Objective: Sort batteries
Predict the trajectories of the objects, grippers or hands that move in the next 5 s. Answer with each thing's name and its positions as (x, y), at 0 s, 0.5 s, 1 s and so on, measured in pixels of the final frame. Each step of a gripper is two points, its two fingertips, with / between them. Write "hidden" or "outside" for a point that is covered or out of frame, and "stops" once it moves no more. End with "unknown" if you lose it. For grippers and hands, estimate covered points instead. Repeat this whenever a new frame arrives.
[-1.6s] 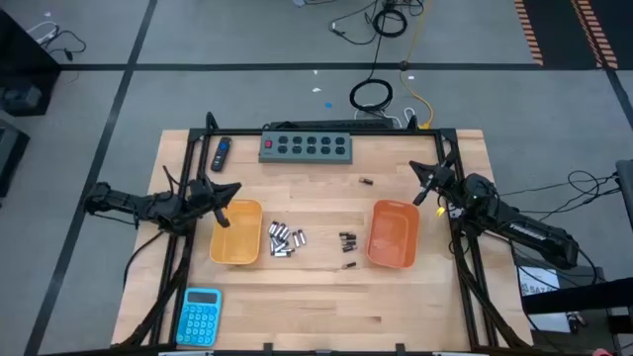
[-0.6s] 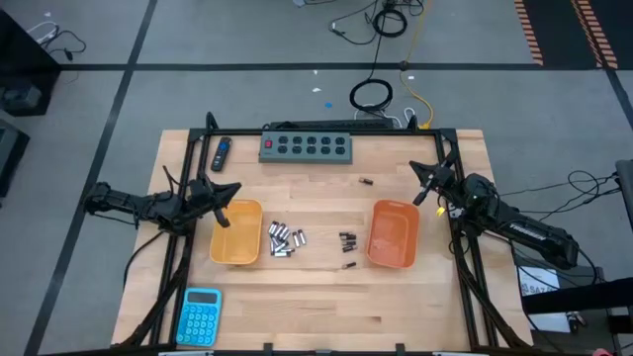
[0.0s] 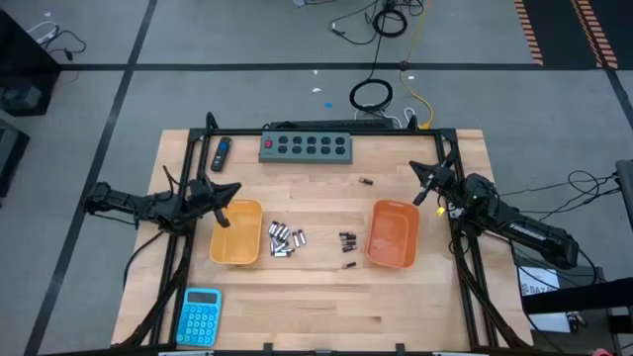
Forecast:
robot's left gripper: (241, 185)/(242, 185) (241, 185)/(242, 185) (241, 185)/(242, 185) (241, 185)/(242, 185) (240, 183)/(241, 183) (236, 176)/(236, 176) (232, 172)/(233, 172) (245, 179)/(246, 180) (289, 196)/(293, 204) (309, 222)/(313, 231) (302, 228)/(308, 244)
robot's right gripper: (409, 162)/(409, 162) (409, 162)/(409, 162) (410, 161)/(410, 161) (411, 160)/(411, 160) (411, 159)/(411, 159) (410, 162)/(410, 162) (406, 166)/(406, 166) (398, 179)/(398, 179) (396, 186)/(396, 186) (402, 178)/(402, 178) (396, 174)/(396, 174)

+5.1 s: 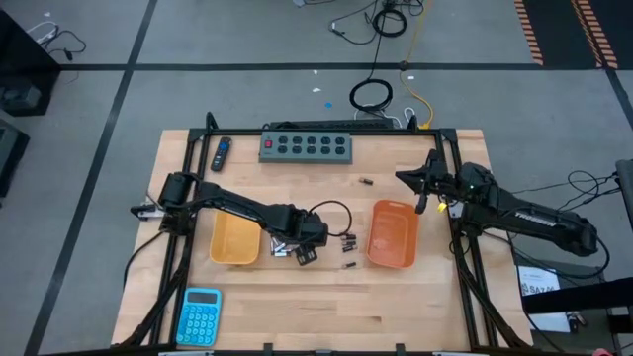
robot's left gripper: (300, 228)/(307, 244) (301, 229)/(305, 246) (302, 226)/(304, 243) (300, 227)/(300, 244) (302, 225)/(297, 241) (304, 225)/(297, 238) (305, 231)/(296, 242) (299, 238)/(297, 239) (307, 228)/(305, 231) (280, 235)/(280, 238) (246, 229)/(248, 231)

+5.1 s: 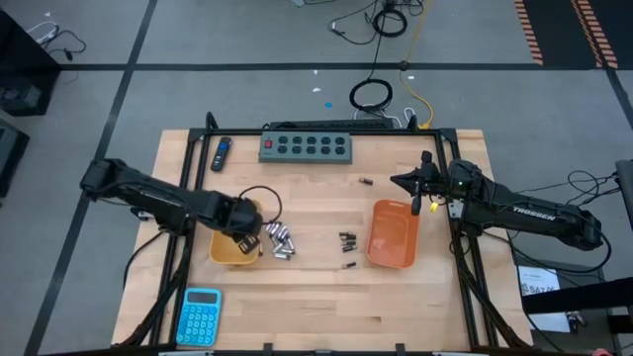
silver battery: (282, 256) (282, 256) hidden hidden hidden hidden hidden hidden hidden hidden (252, 241)
robot's left gripper: (241, 229)/(245, 233) (259, 215)/(267, 224) (295, 246)/(298, 259) (291, 250)/(291, 262) (279, 253)/(279, 265) (280, 262)/(280, 265) (286, 263)/(286, 265) (266, 241)/(266, 243) (246, 229)/(247, 232) (257, 215)/(262, 225) (286, 232)/(289, 243)

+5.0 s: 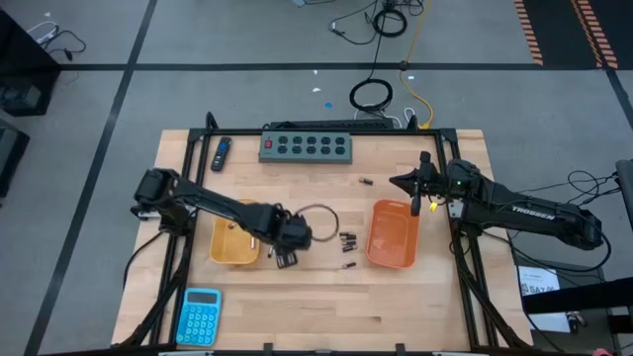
robot's left gripper: (286, 232)/(289, 243) (289, 251)/(290, 261) (287, 248)/(287, 257) (290, 247)/(290, 256) (291, 250)/(291, 254) (293, 252)/(293, 253) (262, 242)/(263, 244) (244, 230)/(249, 236) (280, 220)/(283, 228) (297, 229)/(295, 244) (294, 237)/(293, 242)

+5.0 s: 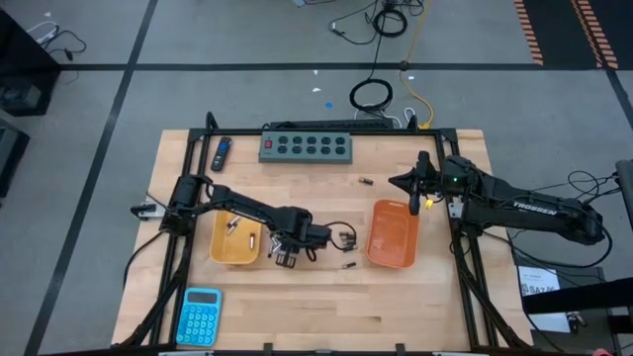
robot's left gripper: (294, 237)/(293, 242) (296, 236)/(296, 238) (259, 229)/(260, 231) (247, 220)/(253, 229) (279, 244)/(285, 254) (280, 242)/(284, 252) (279, 243)/(283, 253) (282, 240)/(286, 250) (282, 242)/(284, 247) (283, 248)/(284, 250) (285, 248)/(285, 249)

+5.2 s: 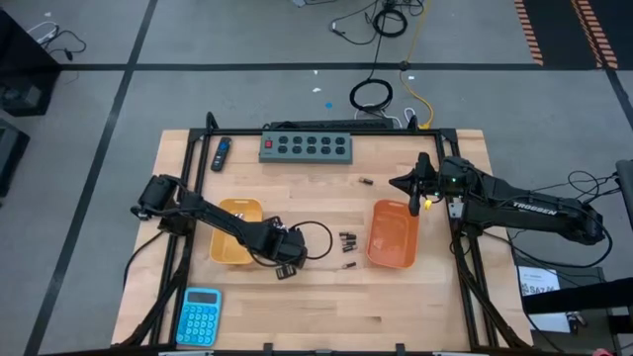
robot's left gripper: (285, 247)/(286, 251) (285, 246)/(287, 252) (279, 249)/(280, 251) (254, 237)/(255, 239) (254, 228)/(258, 238) (286, 226)/(289, 235) (290, 233)/(296, 240) (286, 233)/(293, 239) (286, 230)/(292, 237) (285, 232)/(290, 240) (289, 238)/(289, 239)

